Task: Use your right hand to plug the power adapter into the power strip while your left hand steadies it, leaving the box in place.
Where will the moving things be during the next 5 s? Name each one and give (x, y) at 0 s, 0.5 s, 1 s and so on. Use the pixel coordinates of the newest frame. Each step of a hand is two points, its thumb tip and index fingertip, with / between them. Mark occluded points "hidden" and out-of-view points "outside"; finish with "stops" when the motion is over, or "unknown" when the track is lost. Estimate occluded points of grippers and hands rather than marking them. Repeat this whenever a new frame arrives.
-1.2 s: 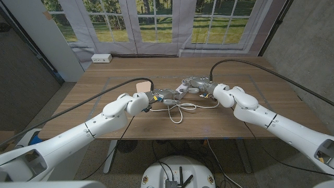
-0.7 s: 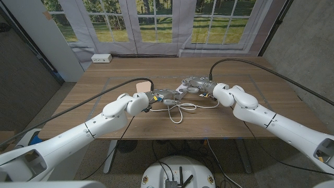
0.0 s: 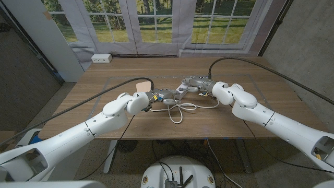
right hand: (184, 89)/(182, 82) (184, 89)/(182, 82) (184, 90)/(182, 82) (185, 91)/(183, 83) (186, 91)/(183, 83) (186, 90)/(184, 83) (186, 90)/(184, 83) (187, 88)/(185, 82) (188, 85)/(186, 81) (189, 82)/(187, 78) (190, 80)/(187, 76)

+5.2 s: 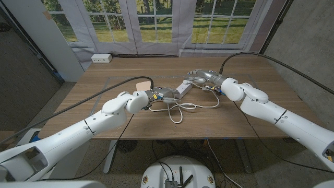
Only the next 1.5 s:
left hand: (177, 100)/(180, 93) (177, 97)/(179, 90) (176, 92)/(177, 84) (174, 85)/(174, 77)
right hand: (190, 79)/(187, 76) (190, 78)/(188, 75) (193, 75)/(190, 71) (195, 72)/(193, 68)

